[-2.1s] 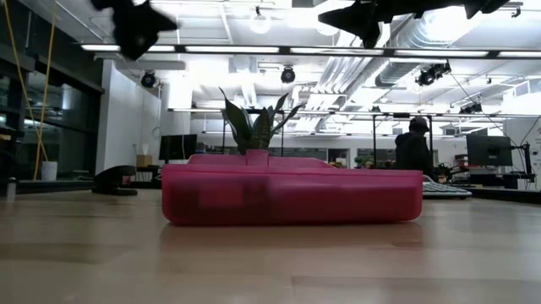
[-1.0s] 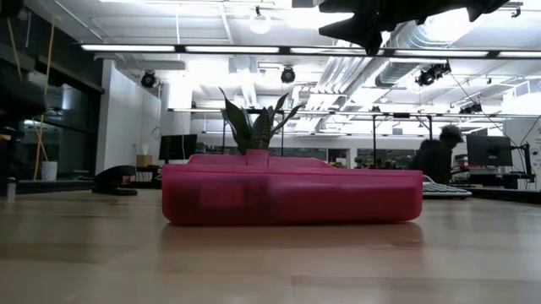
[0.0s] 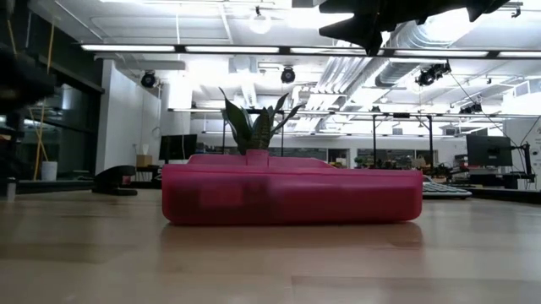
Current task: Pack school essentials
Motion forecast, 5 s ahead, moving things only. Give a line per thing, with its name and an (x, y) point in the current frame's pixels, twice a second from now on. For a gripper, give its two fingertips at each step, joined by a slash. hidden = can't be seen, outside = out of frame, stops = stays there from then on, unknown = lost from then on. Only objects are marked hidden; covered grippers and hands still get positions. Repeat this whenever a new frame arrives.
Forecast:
robot's left gripper: outside outside outside outside outside outside outside outside outside outside (266, 13)/outside
robot's right gripper: (319, 12)/(319, 32) (319, 12)/(319, 33) (318, 5)/(318, 27) (317, 0)/(318, 23) (300, 3)/(299, 22) outside/(262, 4) outside/(270, 12) outside outside outside outside

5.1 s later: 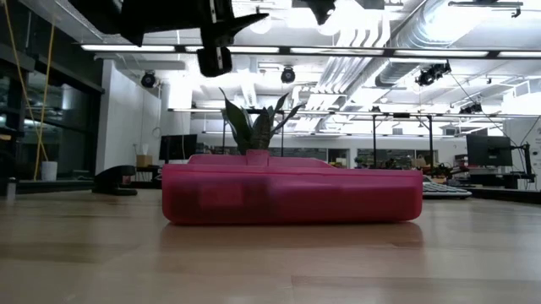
blue eraser: hidden (339, 50) (334, 82) (330, 114) (323, 145) (305, 158) (305, 163) hidden hidden hidden hidden
robot's left gripper: (268, 12)/outside outside outside outside outside outside outside outside outside (169, 74)/(174, 68) (117, 154)/(117, 154)
robot's right gripper: outside (347, 45)/(347, 45) (334, 9)/(334, 9) (336, 16)/(336, 16) (336, 137)/(336, 137) (316, 153)/(317, 153) (308, 149)/(317, 163) (313, 105)/(322, 125) (369, 133)/(371, 136) (444, 165)/(444, 165) (464, 194)/(464, 194)

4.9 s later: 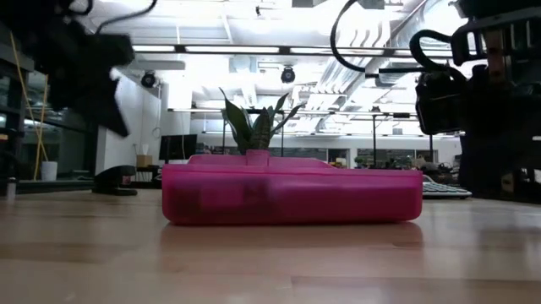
pink translucent pencil box: (290, 191) (290, 191) (290, 191) (286, 191) (282, 191) (277, 191) (265, 192) (264, 192) (264, 192) (267, 178) (268, 161)
robot's left gripper: (127, 136)/(127, 136) (124, 185)/(124, 185) (142, 182)/(142, 182) (154, 183)/(154, 183) (163, 186)/(163, 186) (165, 185)/(165, 185) (167, 183)/(167, 183) (189, 172)/(189, 172) (197, 179)/(197, 179) (221, 153)/(221, 152) (228, 117)/(228, 117)
robot's right gripper: (464, 186)/(464, 186) (439, 203)/(439, 203) (429, 196)/(429, 196) (400, 171)/(400, 171) (392, 165)/(392, 165) (410, 191)/(410, 191) (389, 175)/(389, 175) stops

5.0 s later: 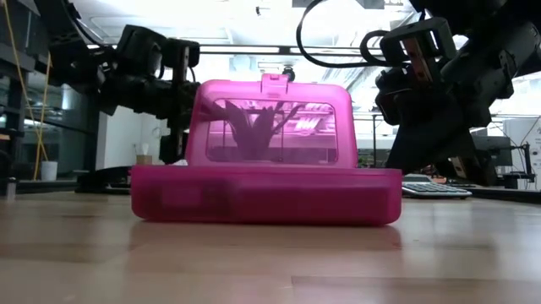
pink translucent pencil box: (268, 161) (269, 151) (269, 144) (270, 146) (275, 165) (280, 183) (292, 185) stops
robot's left gripper: (228, 117)/(228, 117) (222, 83)/(222, 83) (202, 57)/(202, 57) (187, 60)/(187, 60) (196, 91)/(196, 91) (202, 89)/(202, 89) (218, 26)/(218, 26) (211, 18)/(211, 18) outside outside (163, 28)/(163, 28)
robot's right gripper: (386, 175)/(386, 175) (383, 160)/(383, 160) (429, 134)/(429, 134) (381, 94)/(381, 94) (341, 106)/(341, 106) (311, 152)/(311, 152) (322, 154)/(322, 154) (316, 49)/(316, 49) (331, 31)/(331, 31) (348, 30)/(348, 30) (367, 31)/(367, 31)

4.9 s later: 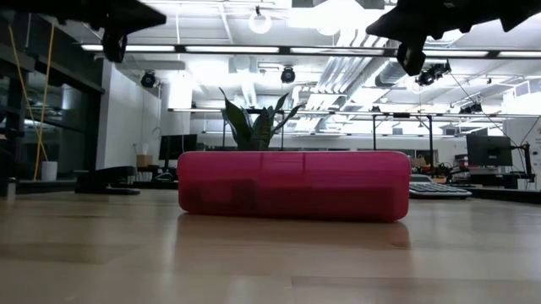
robot's left gripper: (167, 19)/(167, 19) (144, 41)/(144, 41) (144, 70)/(144, 70) (136, 68)/(136, 68) stops
robot's right gripper: (367, 31)/(367, 31) (365, 33)/(365, 33) (367, 34)/(367, 34) outside (444, 35)/(444, 35) (436, 64)/(436, 64) (424, 76)/(424, 76) stops

